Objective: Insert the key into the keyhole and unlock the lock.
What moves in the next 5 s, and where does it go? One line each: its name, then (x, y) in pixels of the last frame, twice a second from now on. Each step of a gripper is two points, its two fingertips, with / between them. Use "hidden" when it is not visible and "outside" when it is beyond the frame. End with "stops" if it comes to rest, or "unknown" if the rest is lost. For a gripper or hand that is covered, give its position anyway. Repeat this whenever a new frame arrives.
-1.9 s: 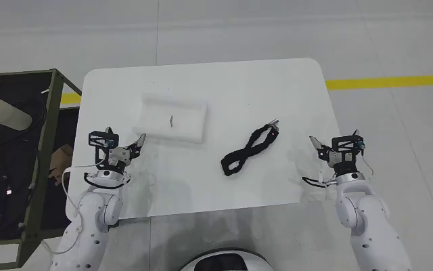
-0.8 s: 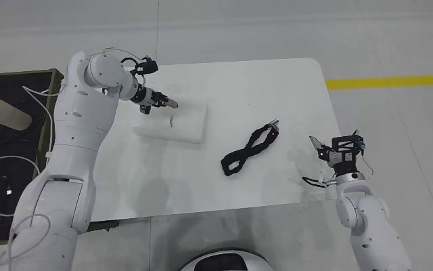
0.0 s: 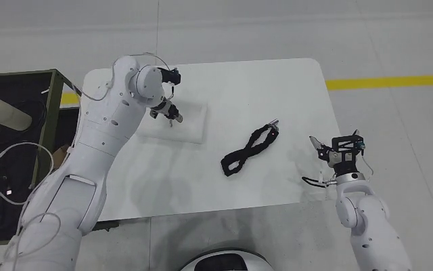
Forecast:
small silver key: (171, 121) (170, 121) (170, 121) (172, 118) (173, 114) stops
robot's left gripper: (155, 111)/(183, 122) (168, 118)/(174, 120) (167, 117)/(175, 120) (170, 110)/(170, 110) (165, 98)/(165, 98) (169, 108)/(169, 108) stops
robot's right gripper: (308, 139)/(353, 132) (308, 139)/(353, 132) (308, 139)/(353, 132) (308, 139)/(353, 132) (308, 139)/(353, 132) (308, 139)/(353, 132) (296, 128)/(338, 125) (263, 121)/(305, 121) (250, 117)/(282, 132) (251, 112)/(281, 129) (251, 120)/(280, 139)

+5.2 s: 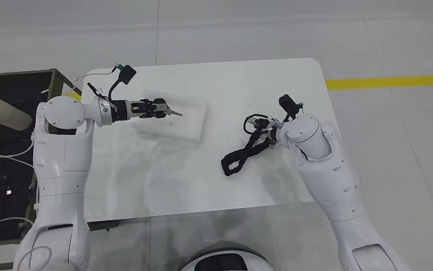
small silver key: (173, 112) (173, 112) (173, 112) (173, 112) (173, 112) (173, 112) (173, 112) (173, 112) (181, 113) (213, 119) (219, 126)
black chain lock with silver cylinder: (250, 148) (250, 148) (250, 148) (247, 147) (244, 150) (244, 160) (252, 140) (255, 131) (252, 138) (248, 146) (246, 149)
robot's left gripper: (169, 108)/(169, 108) (169, 108)/(169, 108) (169, 108)/(169, 108) (169, 108)/(169, 108) (169, 108)/(169, 108) (169, 108)/(169, 108) (169, 108)/(169, 108) (169, 108)/(169, 108) (172, 109)/(172, 108) (210, 115)/(210, 115) (213, 122)/(213, 122)
robot's right gripper: (247, 119)/(272, 143) (250, 109)/(270, 134) (253, 116)/(270, 134) (256, 124)/(256, 124) (255, 123)/(256, 124) (259, 147)/(259, 147) (260, 123)/(260, 123) (262, 128)/(262, 128) (263, 128)/(263, 128) (254, 133)/(254, 133) (254, 138)/(254, 138)

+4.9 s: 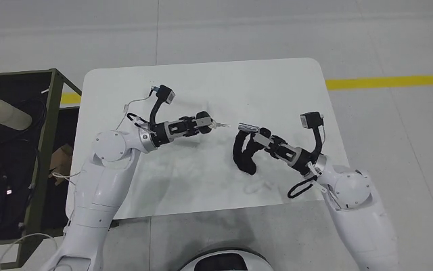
small silver key: (219, 125) (220, 130) (219, 133) (220, 134) (219, 132) stops
black chain lock with silver cylinder: (247, 148) (244, 152) (243, 153) (242, 154) (241, 153) (239, 152) (238, 151) stops
robot's left gripper: (213, 121)/(214, 121) (215, 126)/(215, 126) (214, 129)/(214, 128) (214, 130)/(214, 130) (213, 128)/(213, 128) (213, 125)/(213, 125) (213, 124)/(213, 124) (212, 123)/(212, 122) (213, 123)/(213, 123) stops
robot's right gripper: (253, 137)/(253, 137) (249, 142)/(249, 142) (247, 145)/(247, 145) (245, 147)/(245, 146) (244, 146)/(244, 145) (243, 143)/(243, 143) (245, 141)/(245, 141) (242, 140)/(242, 140) (242, 140)/(242, 140) (239, 141)/(239, 141) (238, 140)/(238, 140)

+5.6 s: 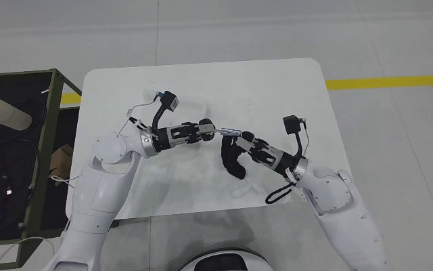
small silver key: (219, 131) (218, 129) (215, 132) (214, 133) (217, 135) (218, 138) (218, 141) (229, 128) (235, 130) (243, 124) (243, 124)
robot's left gripper: (216, 128)/(216, 128) (201, 125)/(198, 115) (207, 133)/(207, 130) (211, 135)/(211, 135) (215, 138)/(215, 138) (222, 144)/(222, 145) (225, 142)/(225, 143) (199, 117)/(211, 139) (182, 104)/(181, 104) stops
robot's right gripper: (235, 141)/(235, 141) (241, 139)/(241, 139) (237, 142)/(237, 142) (236, 142)/(236, 142) (239, 142)/(239, 142) (242, 139)/(242, 139) (240, 139)/(240, 139) (252, 129)/(252, 129) (246, 131)/(255, 133) (243, 120)/(273, 125) (243, 120)/(273, 125)

